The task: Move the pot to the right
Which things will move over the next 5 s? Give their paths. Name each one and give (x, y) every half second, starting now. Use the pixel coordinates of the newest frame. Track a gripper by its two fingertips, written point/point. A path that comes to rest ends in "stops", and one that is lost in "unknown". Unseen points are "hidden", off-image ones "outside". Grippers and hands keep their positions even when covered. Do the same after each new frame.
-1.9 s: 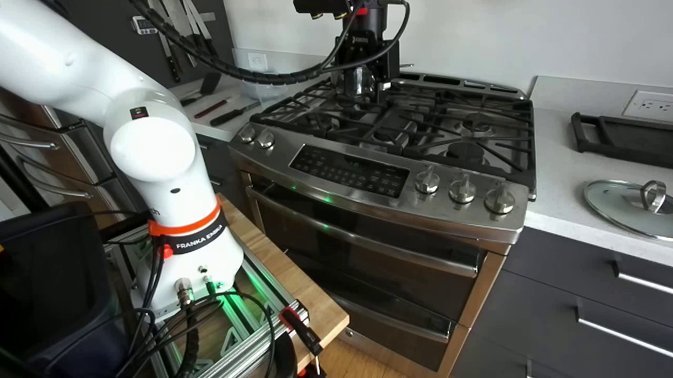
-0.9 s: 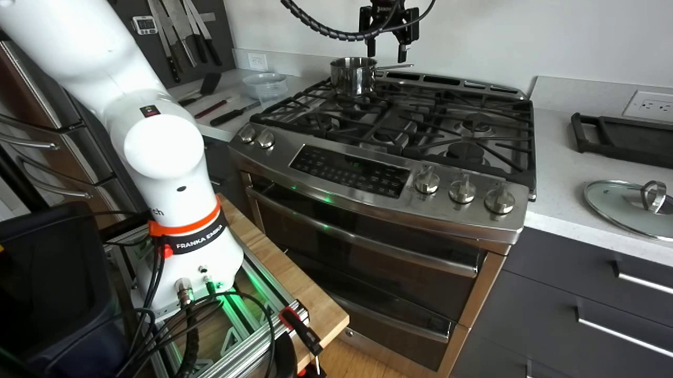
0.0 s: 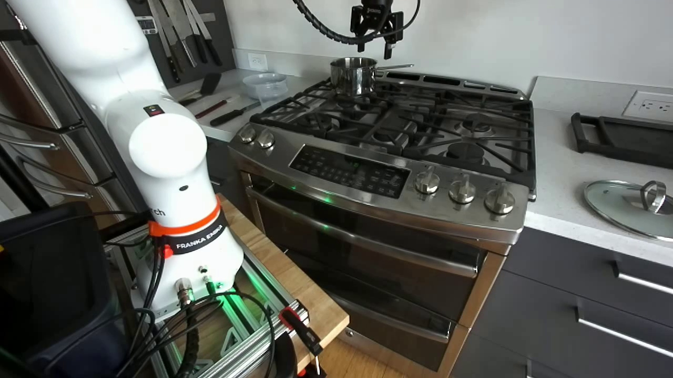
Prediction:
stainless steel pot: (353, 77) (353, 77) (353, 77) (353, 77) (353, 77) (354, 77) (355, 76) (357, 76) (365, 77) (378, 78) (389, 78)
gripper: (387, 59)/(362, 52) (372, 62)/(350, 56) (372, 64)/(350, 58) (375, 67)/(355, 61) (378, 70)/(361, 64) (378, 75)/(362, 68) (376, 78)/(369, 74) (375, 78)/(373, 77) (380, 78)/(379, 78) (395, 78)/(394, 78) (404, 79)/(403, 78)

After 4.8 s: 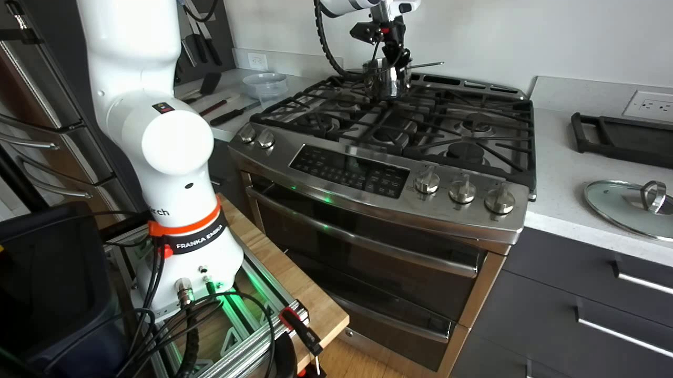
stainless steel pot: (386, 79) (393, 78) (396, 78) (411, 80) (425, 83) (439, 84) (448, 85) (459, 86) (472, 88) (482, 86) (480, 88)
gripper: (401, 78)/(401, 78) (405, 80)/(405, 79) (406, 81)/(405, 80) (415, 83)/(415, 83) (429, 88)/(429, 88) (438, 92)/(438, 91) (447, 93)/(448, 92) (449, 95)/(449, 94) (458, 98)/(459, 97) (465, 97)/(467, 96) (466, 98)/(474, 91)

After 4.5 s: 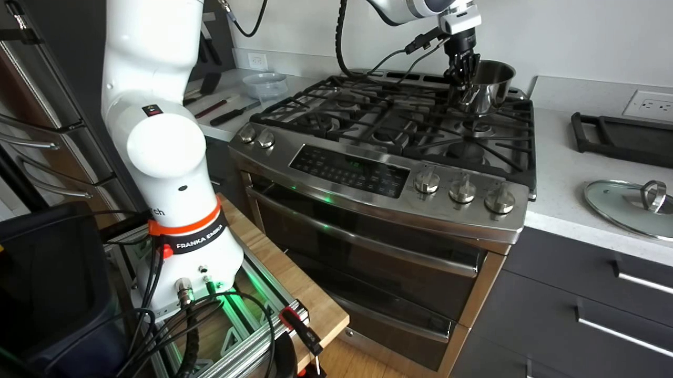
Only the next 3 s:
gripper: (465, 97)/(467, 96) (466, 98)/(475, 91) (464, 92)/(480, 78) (465, 66)/(472, 53) (451, 45)/(444, 36) (444, 32)/(428, 31) (438, 22)/(425, 25)

